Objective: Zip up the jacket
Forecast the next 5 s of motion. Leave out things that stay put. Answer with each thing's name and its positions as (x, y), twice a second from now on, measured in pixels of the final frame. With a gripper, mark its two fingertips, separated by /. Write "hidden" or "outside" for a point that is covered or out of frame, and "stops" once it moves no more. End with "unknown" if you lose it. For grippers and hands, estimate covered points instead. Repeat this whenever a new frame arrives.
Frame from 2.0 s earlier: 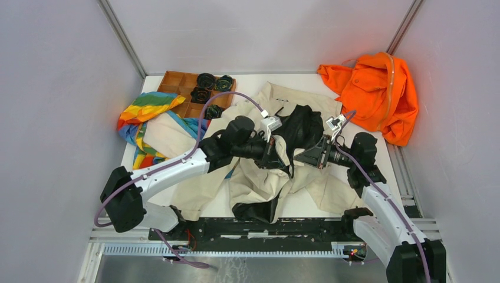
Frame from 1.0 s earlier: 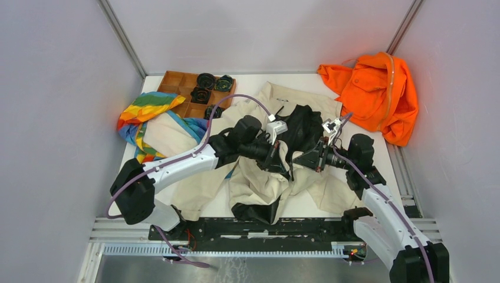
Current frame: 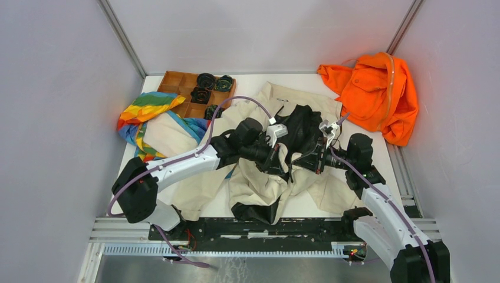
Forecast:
robot's left gripper: (284, 174)/(284, 174) (278, 173)/(283, 177) (281, 167)/(287, 170) (286, 169)/(286, 169) (286, 172)/(286, 172) (288, 176)/(288, 176) (288, 183)/(288, 183) stops
robot's right gripper: (293, 160)/(293, 160) (293, 158)/(293, 158) (293, 158)/(293, 158) (293, 158)/(293, 158) (294, 162)/(294, 162) (295, 163)/(295, 163) (297, 164)/(299, 162) (304, 174)/(308, 153) (305, 191)/(301, 168) (300, 194)/(296, 174) (293, 194)/(290, 177)

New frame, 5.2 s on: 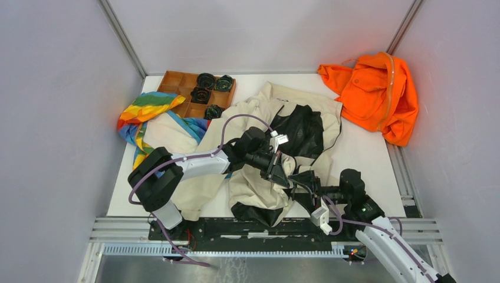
robot's right gripper: (289, 195)/(287, 179) (285, 193)/(285, 179) (287, 193)/(286, 179) (287, 192)/(286, 182) (287, 192)/(286, 186) (288, 193)/(287, 190) (288, 194)/(288, 193) (289, 194)/(289, 194) (288, 184)/(288, 184) (290, 176)/(290, 176) (289, 174)/(289, 174)

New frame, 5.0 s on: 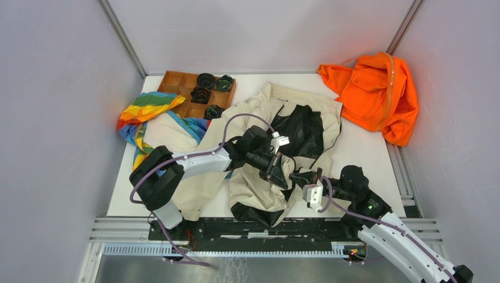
robot's left gripper: (287, 189)/(287, 189) (286, 187)/(286, 187) (284, 189)/(284, 189) (269, 164)/(277, 165) (260, 156)/(266, 156) (277, 173)/(279, 165) (281, 176)/(284, 165) (285, 171)/(287, 160) (283, 167)/(285, 156) (282, 164)/(283, 156) (281, 158)/(281, 158)
robot's right gripper: (289, 174)/(289, 174) (290, 169)/(290, 169) (289, 163)/(289, 163) (290, 152)/(290, 152) (288, 150)/(288, 150) (284, 146)/(284, 146) stops

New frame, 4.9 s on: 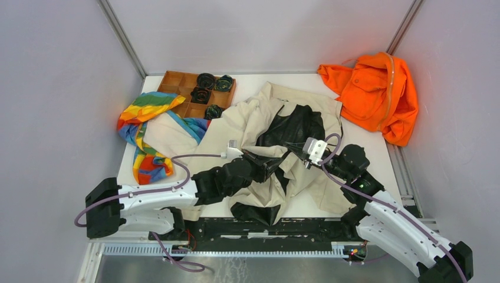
robot's left gripper: (281, 158)/(281, 158) (269, 161)/(269, 161) (259, 156)/(259, 156) (259, 170)/(259, 170) (245, 200)/(245, 200) (233, 161)/(247, 164) (266, 137)/(282, 144) (281, 136)/(296, 145) (294, 148)/(298, 149) (283, 151)/(283, 151) (271, 149)/(271, 149)
robot's right gripper: (284, 143)/(284, 143) (292, 126)/(292, 126) (292, 98)/(292, 98) (302, 91)/(302, 91) (304, 113)/(304, 113) (302, 122)/(302, 122) (301, 126)/(301, 126) (301, 127)/(301, 127) (301, 128)/(301, 128) (309, 109)/(309, 109) (313, 89)/(313, 89)

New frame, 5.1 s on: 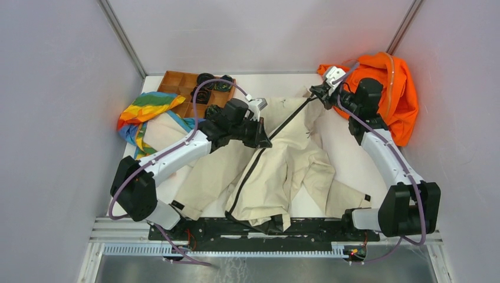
robot's left gripper: (271, 146)/(271, 146) (270, 143)/(270, 143) (271, 149)/(271, 149) (272, 161)/(272, 161) (269, 161)/(269, 161) (267, 166)/(267, 166) (267, 162)/(267, 162) (264, 164)/(266, 164) (257, 117)/(266, 125) (287, 125)/(295, 137) (296, 131)/(297, 133)
robot's right gripper: (313, 87)/(313, 87) (321, 77)/(321, 77) (316, 79)/(316, 79) (293, 107)/(293, 107) (316, 81)/(316, 81) (287, 113)/(287, 113) (316, 81)/(316, 81) (301, 104)/(301, 104) (293, 117)/(293, 117) stops

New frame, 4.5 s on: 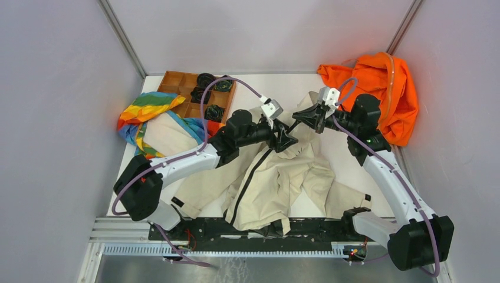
robot's left gripper: (289, 127)/(298, 139) (297, 131)/(298, 131) (297, 133)/(297, 133) (295, 135)/(295, 135) (296, 136)/(296, 136) (296, 138)/(296, 138) (297, 138)/(297, 138) (296, 136)/(299, 141) (285, 130)/(290, 134) (291, 145)/(295, 145) (298, 141)/(303, 140)
robot's right gripper: (293, 115)/(293, 115) (294, 114)/(294, 114) (296, 116)/(302, 102) (311, 112)/(320, 101) (307, 115)/(313, 110) (300, 117)/(303, 114) (298, 116)/(302, 113) stops

